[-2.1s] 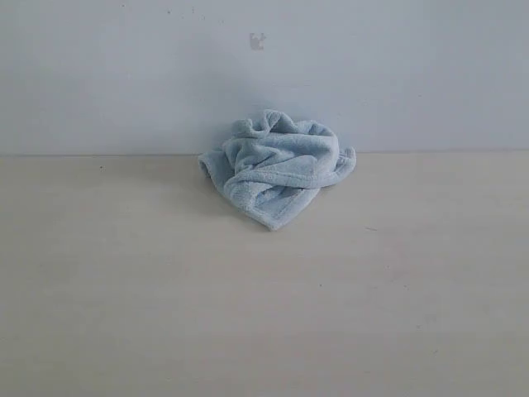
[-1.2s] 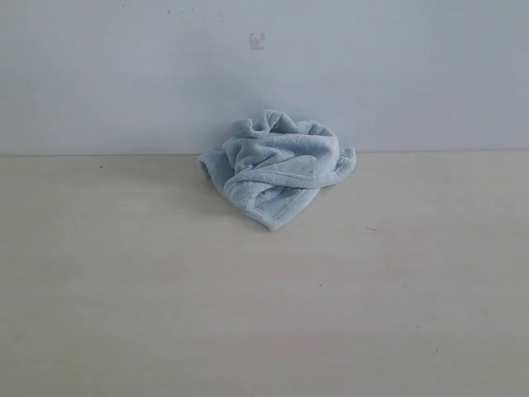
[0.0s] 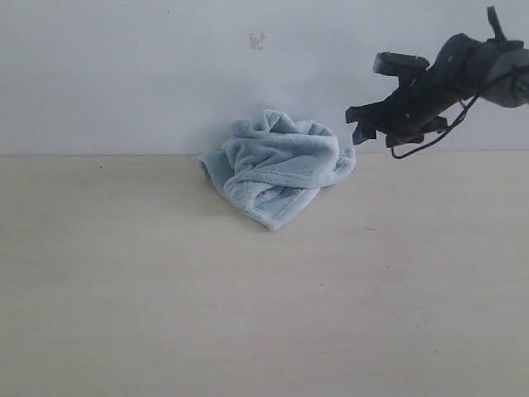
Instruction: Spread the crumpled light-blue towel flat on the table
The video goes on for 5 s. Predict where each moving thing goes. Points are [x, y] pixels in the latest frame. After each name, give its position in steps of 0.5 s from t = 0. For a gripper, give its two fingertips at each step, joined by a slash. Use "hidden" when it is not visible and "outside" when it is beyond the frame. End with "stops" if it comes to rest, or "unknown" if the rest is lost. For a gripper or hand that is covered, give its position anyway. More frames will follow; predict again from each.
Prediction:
light-blue towel: [277, 167] [277, 167] [276, 167] [286, 172] [324, 180] [407, 177] [438, 218] [429, 274] [423, 285] stops
robot's right gripper: [353, 139]/[385, 142] [322, 150]/[349, 153] [302, 153]/[317, 154] [311, 172]/[312, 172] [371, 148]/[372, 148] [483, 28]/[484, 28] outside outside outside outside outside

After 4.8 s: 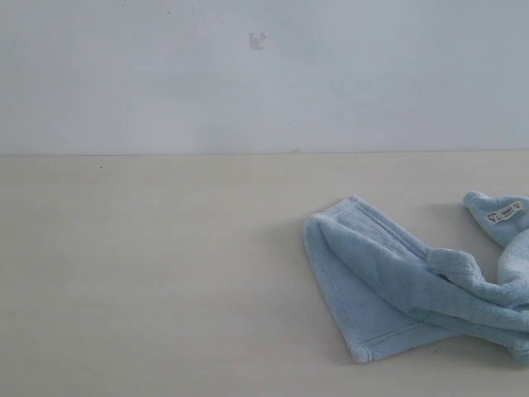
robot's left gripper: outside outside outside outside [57, 193]/[59, 192] [203, 233]/[205, 233] [279, 223]/[306, 225] [317, 281]/[344, 306] [354, 296]/[379, 332] [352, 298]/[375, 337] [338, 334]/[340, 338]
robot's right gripper: outside outside [527, 193]/[527, 193] outside outside outside outside outside stops

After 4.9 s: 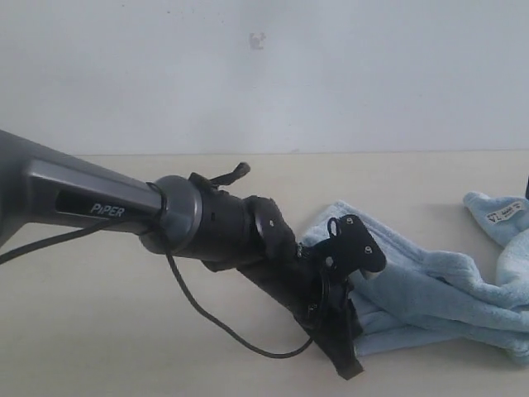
light-blue towel: [422, 286] [391, 288] [362, 292] [338, 301] [324, 312] [323, 314] [322, 313] [322, 313] [322, 313] [319, 310] [312, 304]
robot's left gripper: [351, 332]/[353, 337] [260, 317]/[261, 321] [162, 307]/[164, 310] [34, 252]/[37, 256] outside/[3, 267] outside/[3, 266] [6, 253]/[9, 257] [7, 251]/[10, 255] [7, 251]/[10, 255] [7, 251]/[10, 255] [4, 248]/[7, 252]
robot's right gripper: outside outside [523, 177]/[523, 177] outside outside outside outside outside outside outside outside

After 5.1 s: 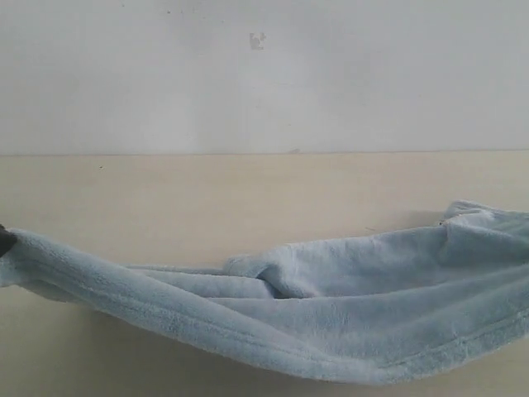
light-blue towel: [306, 295] [252, 288] [281, 352] [270, 330] [259, 308] [258, 288] [264, 280] [264, 280] [264, 280] [271, 283] [281, 294]
robot's left gripper: outside/[2, 245] outside outside outside outside outside/[33, 125] outside [3, 260]/[7, 261] [5, 287]/[9, 287] [5, 287]/[9, 288] outside/[4, 311]
robot's right gripper: outside outside outside outside outside [449, 123]/[482, 125] [473, 120]/[474, 120] [496, 262]/[496, 262] [491, 286]/[491, 286] [505, 311]/[505, 311] outside

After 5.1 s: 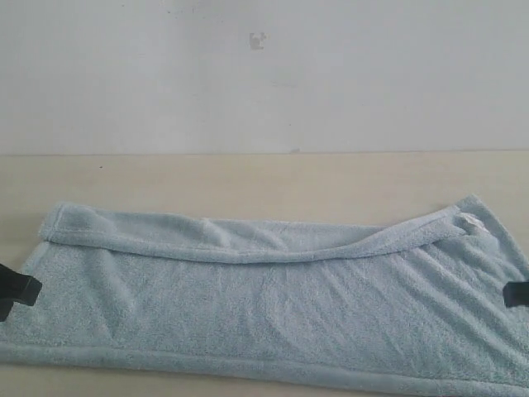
light-blue towel: [283, 296] [283, 296] [283, 296] [283, 296] [281, 298] [274, 307] [269, 318] stops
robot's left gripper: outside/[3, 311] [14, 300]/[17, 301] [12, 320]/[15, 322] [25, 297]/[28, 299] [26, 301]/[29, 302] [10, 335]/[14, 336] outside outside outside/[14, 274] outside outside/[8, 276]
robot's right gripper: outside [521, 257]/[522, 257] [505, 253]/[505, 253] [505, 253]/[505, 253] [504, 251]/[504, 251] [504, 251]/[504, 251] [501, 249]/[501, 249] [498, 245]/[498, 245] [492, 244]/[492, 244] stops

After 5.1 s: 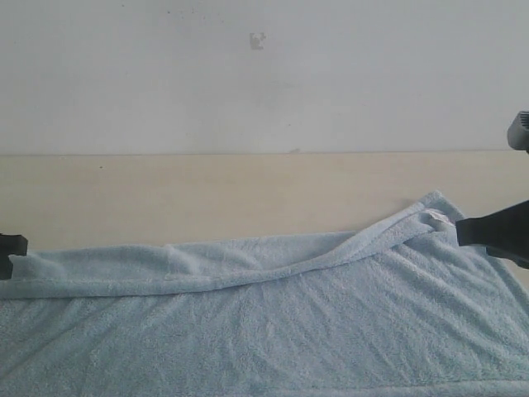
light-blue towel: [268, 318] [268, 318] [268, 318] [267, 317] [265, 314] [263, 309] [263, 309] [263, 309] [263, 309] [252, 315] [252, 315]
robot's left gripper: outside/[9, 274] outside/[8, 282] outside/[1, 283] outside outside [9, 190]/[44, 169] outside/[18, 197] outside outside outside outside
robot's right gripper: [492, 244]/[492, 244] [492, 244]/[492, 244] [492, 243]/[492, 243] [491, 243]/[491, 243] [490, 241]/[491, 241] [490, 241]/[490, 241] [486, 248]/[486, 248] [416, 265]/[416, 265] [411, 269]/[411, 269] [397, 271]/[397, 271] [329, 283]/[329, 283]

